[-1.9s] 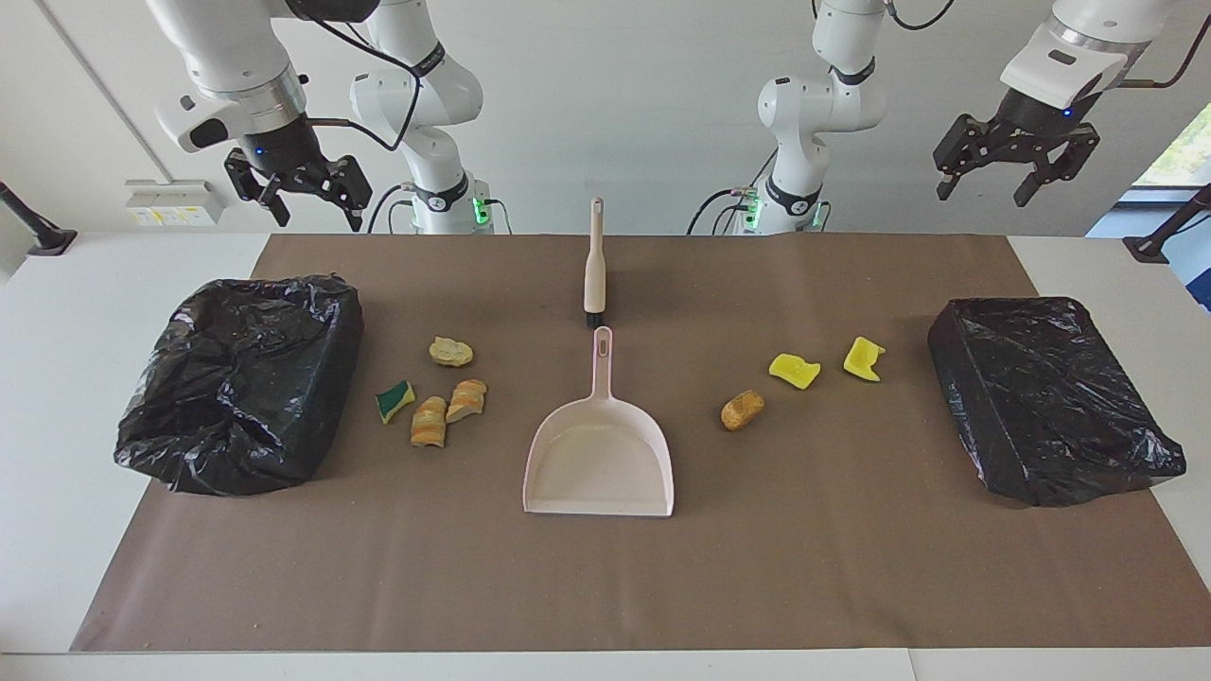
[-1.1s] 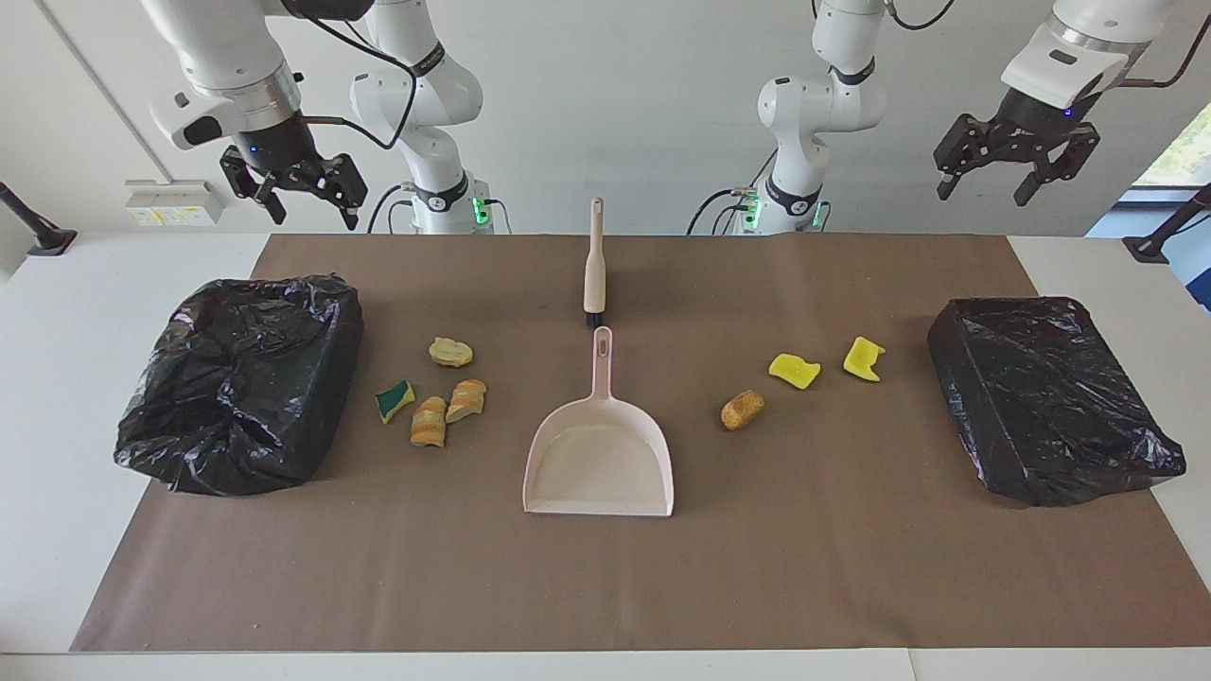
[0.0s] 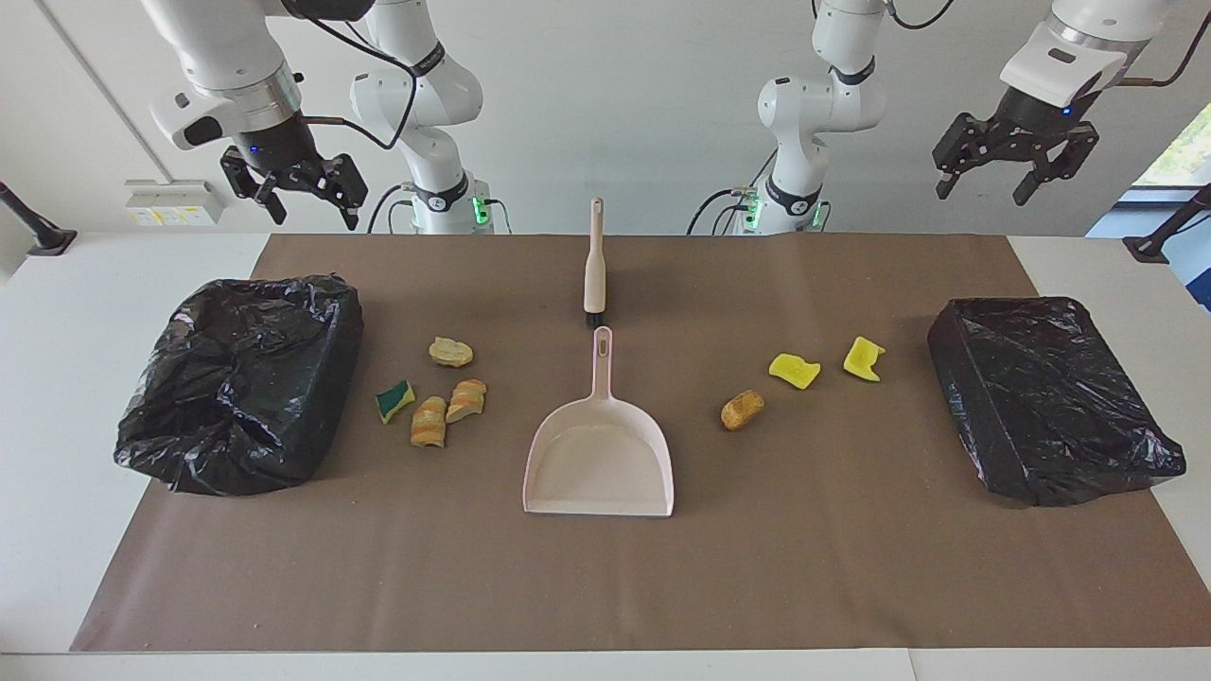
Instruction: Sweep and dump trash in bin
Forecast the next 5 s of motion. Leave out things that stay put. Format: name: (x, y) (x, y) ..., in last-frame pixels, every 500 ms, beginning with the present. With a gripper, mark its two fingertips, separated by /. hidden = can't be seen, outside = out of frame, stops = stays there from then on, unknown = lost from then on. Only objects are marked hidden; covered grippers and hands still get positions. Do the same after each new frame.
robot's left gripper: (946, 194)/(1018, 199) (946, 194)/(1017, 199) (944, 194)/(1015, 199) (866, 197)/(936, 207) (746, 208)/(807, 216) (660, 216)/(714, 223) (609, 215)/(657, 224) (578, 227)/(621, 235) (576, 222)/(619, 228) (577, 233)/(614, 235) (592, 243)/(603, 243)
robot's right gripper: (285, 220)/(352, 226) (285, 220)/(352, 226) (285, 222)/(352, 228) (285, 224)/(352, 229) (285, 224)/(352, 229) (285, 219)/(352, 224) (318, 271)/(384, 273) (424, 365)/(485, 361) (535, 359)/(591, 362) (571, 368)/(624, 370) (579, 367)/(622, 368)

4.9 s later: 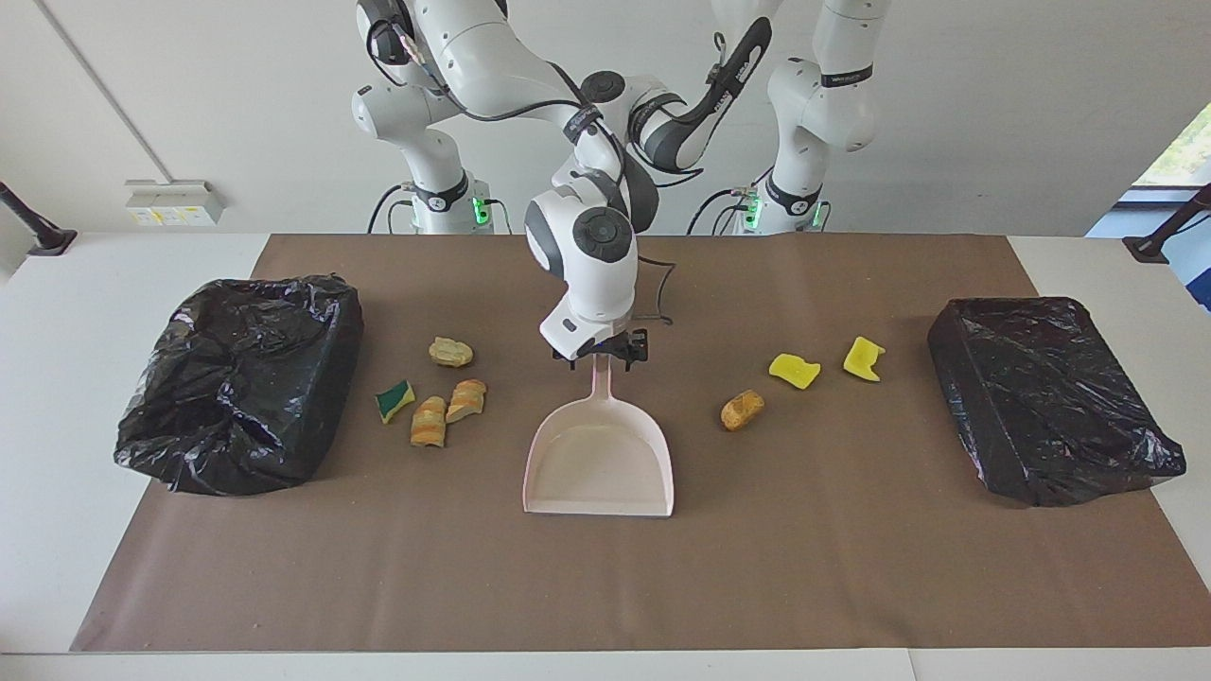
pink dustpan: (598, 445) (604, 449) (602, 412) (608, 375) (628, 363) (642, 370) stops
beige hand brush: hidden (643, 276) (722, 281) (808, 292) (866, 309) (884, 319) (853, 340) (792, 360) (719, 349) (680, 339) (697, 345)
yellow sponge piece: (795, 371) (795, 371) (795, 371) (795, 371) (795, 371) (795, 371) (785, 372) (752, 368) (685, 350) (637, 344) (640, 351)
notched yellow sponge piece: (863, 358) (863, 358) (863, 358) (863, 358) (863, 358) (861, 359) (838, 375) (779, 389) (700, 371) (654, 355) (659, 359)
oval brown bread roll: (742, 409) (742, 409) (742, 409) (742, 409) (742, 409) (742, 409) (742, 409) (728, 403) (681, 390) (644, 385) (650, 388)
robot's left gripper: (587, 240)/(605, 241) (618, 244)/(630, 243) (697, 237)/(709, 233) (777, 263)/(788, 256) (835, 283)/(847, 277) (855, 287)/(867, 281) (829, 315)/(841, 311) (774, 327)/(787, 326) (710, 311)/(723, 313) (679, 301)/(691, 305) (695, 307)/(708, 309)
robot's right gripper: (575, 366)/(624, 367) (591, 371)/(608, 371) (530, 355)/(546, 346) (521, 338)/(529, 323) (559, 339)/(563, 324) (572, 345)/(577, 332) stops

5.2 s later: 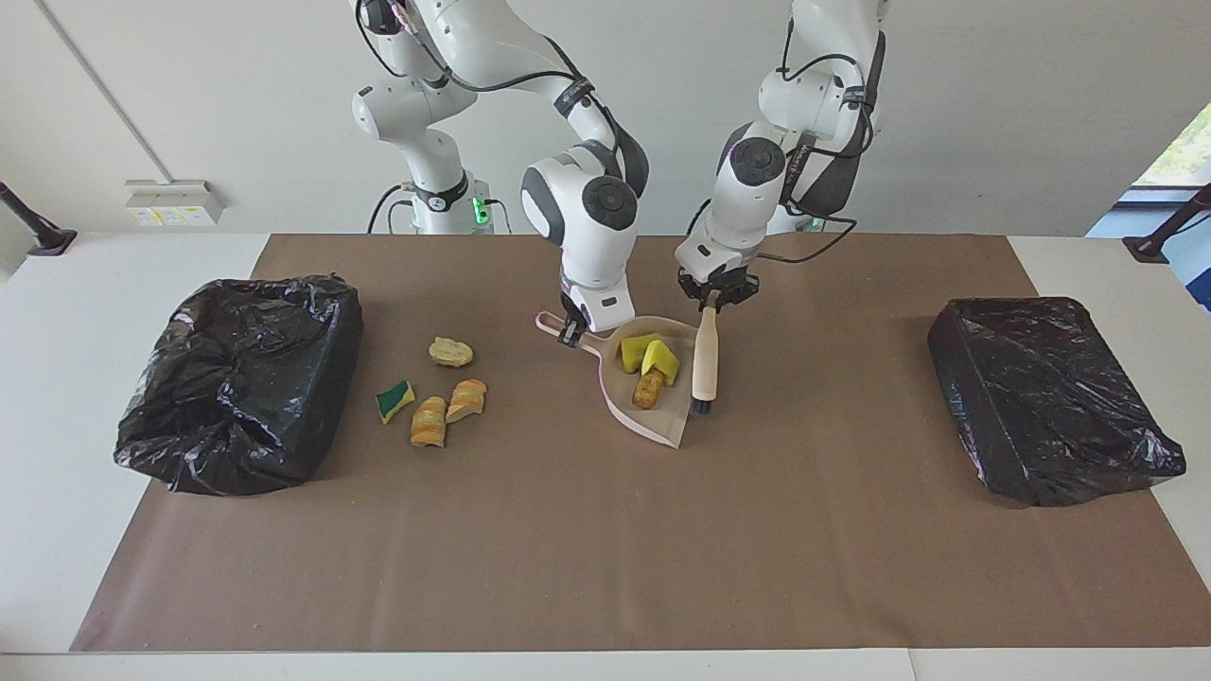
pink dustpan: (640, 375) (584, 393) (432, 379) (267, 345) (215, 326) (189, 324) (165, 320) (179, 294) (249, 288) (351, 332) (464, 378)
beige hand brush: (706, 348) (734, 356) (716, 350) (648, 297) (635, 266) (631, 260) stops
yellow sponge piece: (640, 352) (584, 367) (440, 345) (283, 315) (248, 305) (252, 313) (259, 320) hidden hidden (244, 325) (244, 325)
notched yellow sponge piece: (660, 361) (599, 384) (450, 362) (296, 330) (270, 317) (292, 324) (306, 330) (307, 331) hidden (307, 331) (307, 331)
oval brown bread roll: (649, 390) (580, 410) (425, 394) (271, 362) (257, 351) (259, 357) (273, 368) stops
robot's left gripper: (702, 309)/(715, 311) (723, 317)/(737, 317) (707, 310)/(721, 310) (626, 254)/(638, 253) (619, 229)/(630, 228) (619, 231)/(631, 230) (621, 232)/(632, 231) (614, 234)/(647, 234) (639, 265)/(688, 271) (758, 271)/(819, 283) (867, 236)/(940, 248)
robot's right gripper: (571, 344)/(578, 331) (506, 348)/(516, 335) (342, 324)/(357, 311) (149, 291)/(166, 277) (106, 291)/(115, 275) (105, 301)/(108, 283) (72, 292)/(77, 274) (38, 224)/(46, 207) (145, 222)/(158, 209) (245, 255)/(263, 245) (405, 301)/(423, 293)

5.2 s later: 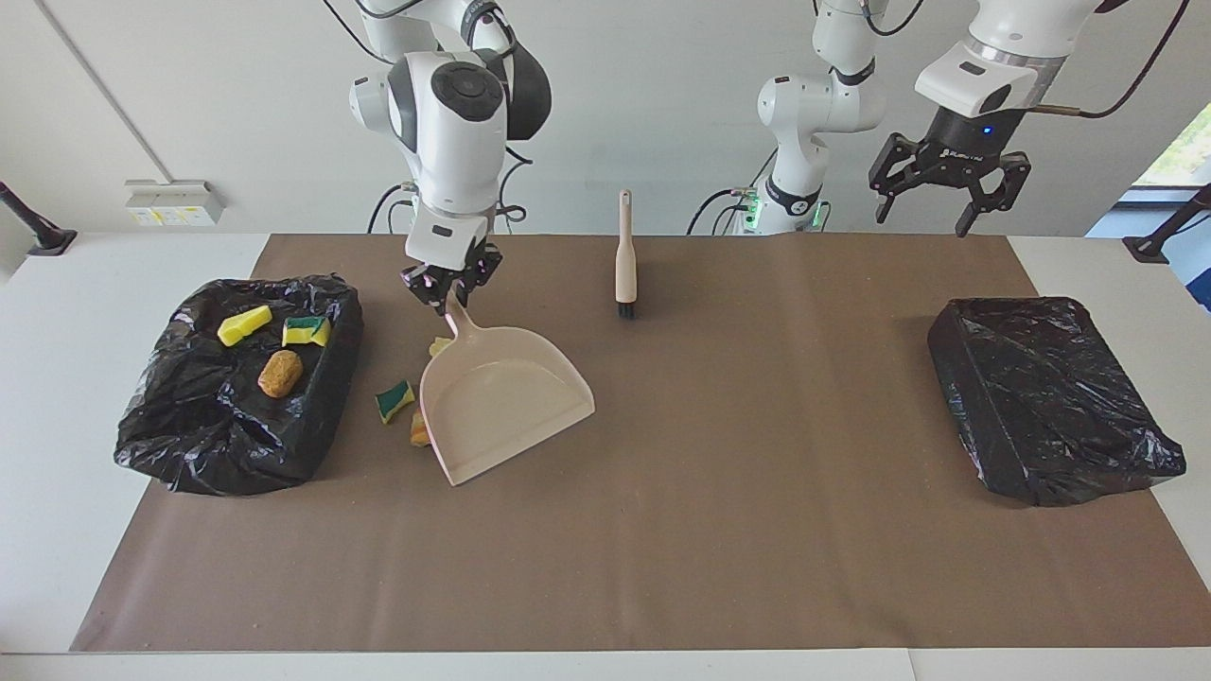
pink dustpan: (500, 392) (594, 448) (632, 471) (640, 470) stops
beige hand brush: (626, 257) (626, 257) hidden (626, 257) (626, 257) (626, 257) (626, 257) (626, 257) (626, 257) (618, 259) (542, 279)
robot's left gripper: (886, 219)/(960, 231) (903, 207)/(978, 219) (910, 205)/(986, 216) (912, 202)/(987, 213) (912, 202)/(988, 213) (906, 204)/(982, 216) (822, 275)/(895, 294) (710, 335)/(773, 354) (630, 376)/(684, 389) (630, 390)/(684, 400) (617, 397)/(669, 407)
robot's right gripper: (445, 313)/(463, 306) (577, 375)/(596, 373) (634, 389)/(652, 389) (607, 359)/(658, 361) (575, 277)/(632, 280) (586, 226)/(640, 224) (602, 202)/(649, 197) (608, 220)/(651, 217) (614, 225)/(640, 224) (614, 228)/(626, 228) (540, 232)/(553, 233)

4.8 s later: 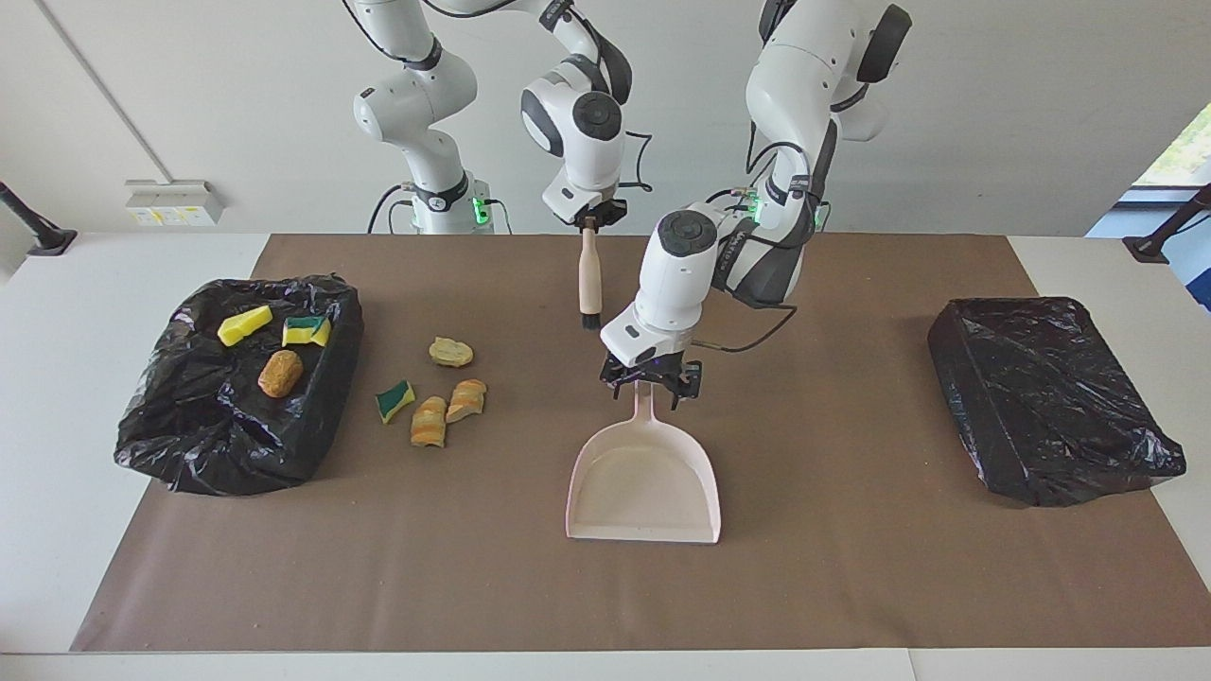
pink dustpan: (643, 469) (643, 469) (641, 476) (641, 479) (643, 477) (666, 451) (682, 424) (672, 399) (665, 381) stops
beige hand brush: (590, 267) (475, 297) (417, 333) (401, 357) (457, 351) (439, 336) (404, 337) (476, 340) (558, 335) (558, 315) (531, 308)
green and yellow sponge wedge: (396, 401) (396, 401) (397, 400) (402, 398) (435, 395) (458, 383) (474, 392) (516, 397) (574, 393) (619, 386) (624, 388)
small bread chunk: (450, 352) (450, 352) (450, 352) (451, 352) (483, 344) (511, 342) (513, 342) (541, 339) (583, 336) (605, 325) (607, 319)
torn croissant piece: (466, 399) (466, 399) (466, 399) (471, 397) (500, 384) (521, 372) (522, 371) (548, 368) (589, 359) (621, 352) (623, 352)
striped croissant piece: (430, 422) (430, 422) (430, 422) (437, 420) (474, 410) (528, 405) (532, 405) (557, 404) (603, 402) (645, 403) (651, 405)
robot's left gripper: (620, 396)/(672, 406) (620, 400)/(666, 409) (648, 416)/(667, 420) (656, 416)/(673, 421) (669, 413)/(685, 420) (706, 397)/(719, 409) (732, 388)/(738, 404) (723, 370)/(727, 384) (714, 356)/(718, 369) stops
robot's right gripper: (583, 230)/(595, 230) (474, 251)/(487, 253) (388, 292)/(402, 293) (367, 315)/(381, 315) (447, 304)/(460, 303) (445, 284)/(460, 283) (391, 283)/(405, 283) (468, 292)/(482, 292) (557, 287)/(570, 286) (584, 252)/(597, 250) (504, 254)/(518, 253)

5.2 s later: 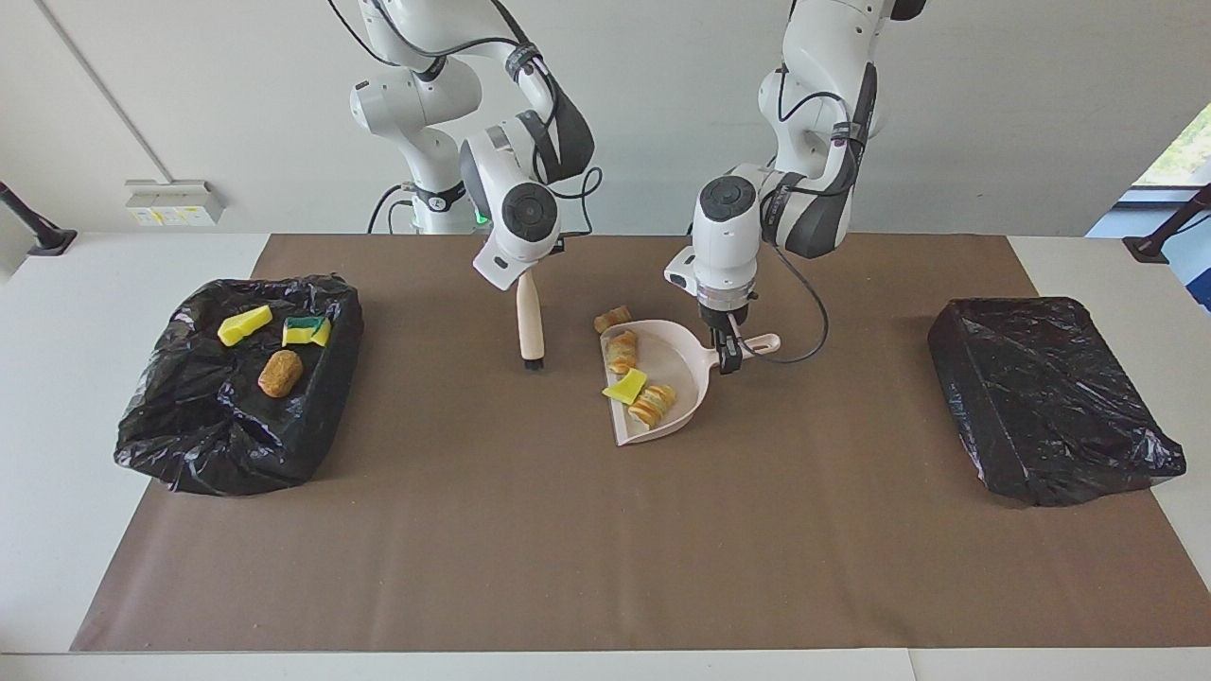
pink dustpan: (666, 378) (668, 381) (672, 387) (681, 386) (755, 391) (776, 381) (745, 391) stops
beige hand brush: (530, 308) (579, 304) (586, 295) (571, 279) (573, 275) (588, 283) (602, 298) (615, 323) (621, 313) (614, 293) (630, 303)
green and yellow sponge wedge: (624, 388) (624, 392) (625, 402) (636, 398) (706, 402) (729, 391) (702, 403) stops
small bread chunk: (613, 320) (615, 320) (618, 320) (615, 320) (615, 320) (615, 320) (620, 319) (645, 337) stops
torn croissant piece: (623, 352) (620, 359) (613, 378) (616, 378) (641, 393) (637, 394) (634, 395) (636, 397) (648, 400) stops
striped croissant piece: (651, 405) (652, 408) (655, 416) (664, 415) (736, 419) (759, 411) (728, 420) stops
robot's left gripper: (718, 347)/(726, 372) (734, 354)/(744, 377) (734, 362)/(739, 375) (748, 368)/(752, 382) (838, 375)/(843, 389) (853, 367)/(858, 382) (814, 374)/(819, 387) stops
robot's right gripper: (517, 255)/(530, 254) (571, 255)/(583, 253) (575, 246)/(587, 244) (570, 228)/(583, 229) (589, 221)/(601, 225) (600, 232)/(612, 235) (617, 253)/(629, 255) (617, 281)/(630, 281) (617, 264)/(630, 265) (631, 243)/(643, 247) (651, 266)/(663, 268)

